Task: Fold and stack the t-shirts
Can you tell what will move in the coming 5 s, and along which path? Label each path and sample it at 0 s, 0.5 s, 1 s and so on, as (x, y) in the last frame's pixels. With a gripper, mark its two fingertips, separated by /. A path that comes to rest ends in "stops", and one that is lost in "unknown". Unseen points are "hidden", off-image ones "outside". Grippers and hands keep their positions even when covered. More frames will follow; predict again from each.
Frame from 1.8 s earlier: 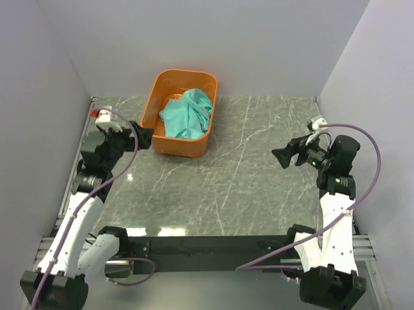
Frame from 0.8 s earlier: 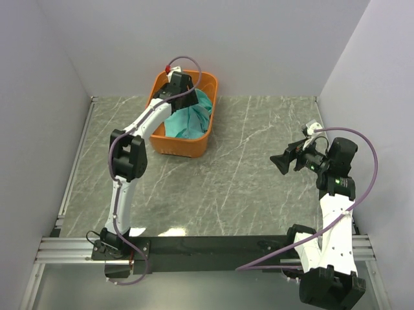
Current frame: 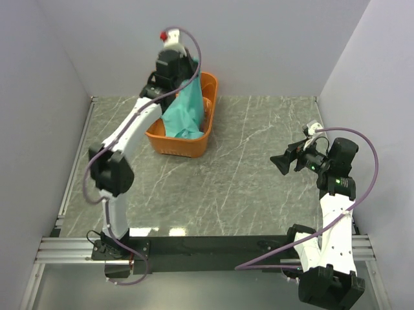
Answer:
teal t-shirt: (185, 108) (211, 97) (236, 117) (263, 145) (267, 163) (239, 113) (250, 130) (257, 146) (248, 144) (250, 138) (264, 128)
robot's left gripper: (199, 63)/(199, 63) outside (257, 13)/(257, 13) (328, 94)/(328, 94) (294, 44)/(294, 44) (270, 22)/(270, 22) (288, 62)/(288, 62) (288, 71)/(288, 71) (270, 73)/(270, 73) (244, 77)/(244, 77) (192, 24)/(192, 24)
robot's right gripper: (271, 156)/(287, 146) (273, 156)/(289, 146) (275, 155)/(292, 146) (280, 154)/(298, 146) (281, 154)/(300, 147) (281, 154)/(299, 147) (281, 155)/(298, 149) (273, 164)/(287, 152) (262, 154)/(274, 142) (277, 124)/(277, 124) (336, 112)/(336, 112)

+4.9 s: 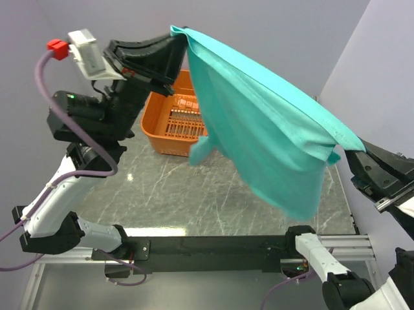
teal t-shirt: (268, 120) (238, 175) (252, 178) (255, 181) stops
orange plastic basket: (180, 113) (180, 113) (180, 113) (180, 113) (180, 113) (174, 113) (143, 119) (112, 123) (104, 120) stops
robot's left gripper: (191, 28)/(191, 28) (265, 64)/(265, 64) (267, 112)/(267, 112) (241, 86)/(260, 92) (214, 99)/(231, 102) (206, 110)/(208, 110) (182, 119)/(183, 119) (140, 116)/(141, 116) (135, 113)/(138, 113) (122, 96)/(144, 98) (163, 148)/(178, 146)
robot's right gripper: (336, 117)/(336, 117) (302, 128)/(302, 128) (317, 145)/(317, 145) (290, 142)/(310, 135) (273, 155)/(288, 146) (271, 157)/(286, 148) (271, 157)/(285, 148) (270, 158)/(285, 149) (270, 159)/(284, 150) (269, 163)/(283, 152) (262, 151)/(275, 141)

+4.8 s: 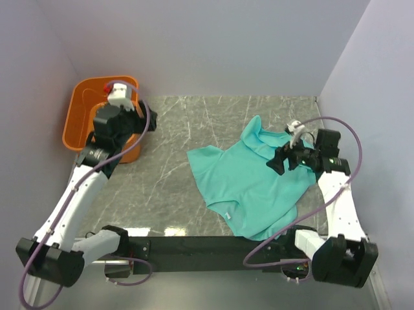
teal t-shirt: (254, 181) (254, 181) (254, 181) (254, 181) (253, 180) (253, 180) (252, 179) (250, 178) (249, 177) (243, 169) (239, 158)
robot's left gripper: (137, 114)/(157, 114) (181, 170)/(194, 165) (187, 174)/(196, 170) (187, 156)/(195, 152) (184, 155)/(192, 151) (186, 153)/(192, 151) (187, 152)/(188, 152) (182, 150)/(182, 150) (182, 151)/(182, 151) (174, 137)/(174, 137) (175, 117)/(175, 117)
robot's right gripper: (266, 163)/(279, 152) (257, 128)/(271, 122) (252, 126)/(264, 121) (251, 125)/(263, 121) (250, 125)/(263, 120) (248, 122)/(259, 118) (252, 115)/(252, 115) (250, 116)/(258, 115) (251, 115)/(251, 115) (278, 105)/(278, 105) (286, 97)/(286, 97)

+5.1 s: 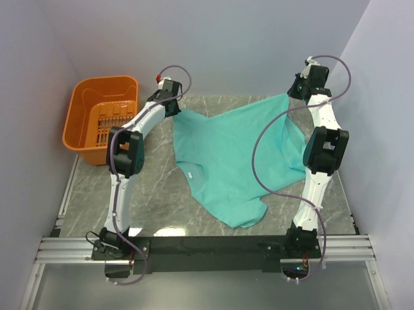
teal t-shirt: (238, 155) (239, 156) (239, 156) (239, 156) (238, 156) (235, 156) (229, 156) (229, 156) (229, 156) (231, 156) (234, 157)
robot's left gripper: (172, 113)/(172, 113) (174, 107)/(185, 103) (192, 160)/(205, 161) (205, 204)/(216, 201) (221, 218)/(228, 213) (212, 209)/(212, 209) (194, 205)/(194, 205) (196, 205)/(196, 205) (196, 205)/(196, 205) (192, 207)/(192, 207) (191, 206)/(191, 206)
robot's right gripper: (288, 93)/(288, 93) (282, 98)/(293, 99) (298, 161)/(309, 157) (297, 172)/(307, 169) (297, 174)/(307, 170) (299, 171)/(309, 167) (289, 175)/(297, 170) (284, 176)/(292, 170) (282, 175)/(287, 172) (315, 166)/(315, 166) (315, 185)/(315, 185)

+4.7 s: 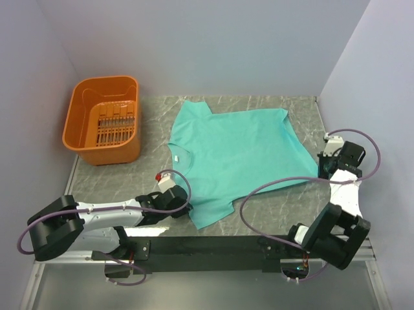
teal t-shirt: (234, 156) (234, 158) (232, 157) (230, 143) (241, 116) (231, 144) (224, 168) (226, 168) (227, 174) stops
robot's left gripper: (192, 207)/(192, 207) (190, 200)/(190, 200) (191, 198)/(191, 198) (187, 156)/(187, 156) (181, 65)/(181, 65) (175, 188)/(175, 188) (174, 197)/(174, 197) (173, 199)/(173, 199) (168, 206)/(174, 202) (173, 148)/(185, 144) (177, 123)/(184, 119)
robot's right gripper: (321, 173)/(321, 173) (311, 179)/(311, 179) (308, 172)/(308, 172) (288, 147)/(288, 147) (319, 77)/(319, 77) (300, 171)/(300, 171) (303, 184)/(303, 184) (308, 187)/(308, 187) (310, 197)/(314, 196) (286, 168)/(294, 162) (280, 131)/(288, 132)

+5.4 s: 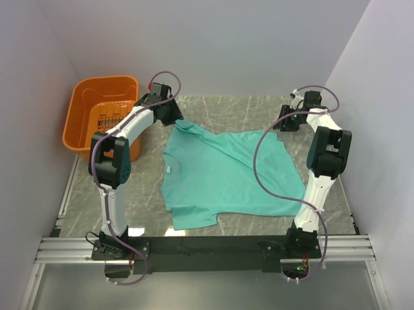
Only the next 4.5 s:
teal t-shirt: (228, 176) (228, 176) (228, 176) (228, 174) (228, 172) (228, 170) (228, 170) (229, 170) (231, 149) (232, 122)
robot's left gripper: (176, 122)/(183, 118) (176, 123)/(184, 119) (176, 125)/(183, 121) (174, 123)/(181, 119) (177, 116)/(183, 112) (177, 114)/(183, 110) (179, 116)/(181, 113) (178, 110)/(178, 110) (173, 85)/(173, 85) (157, 59)/(157, 59)
robot's right gripper: (273, 128)/(279, 130) (272, 132)/(278, 133) (273, 134)/(273, 134) (280, 116)/(280, 116) (278, 121)/(278, 121) (277, 123)/(277, 123) (276, 124)/(276, 124) (275, 128)/(275, 128) (285, 107)/(285, 107) (310, 64)/(310, 64)

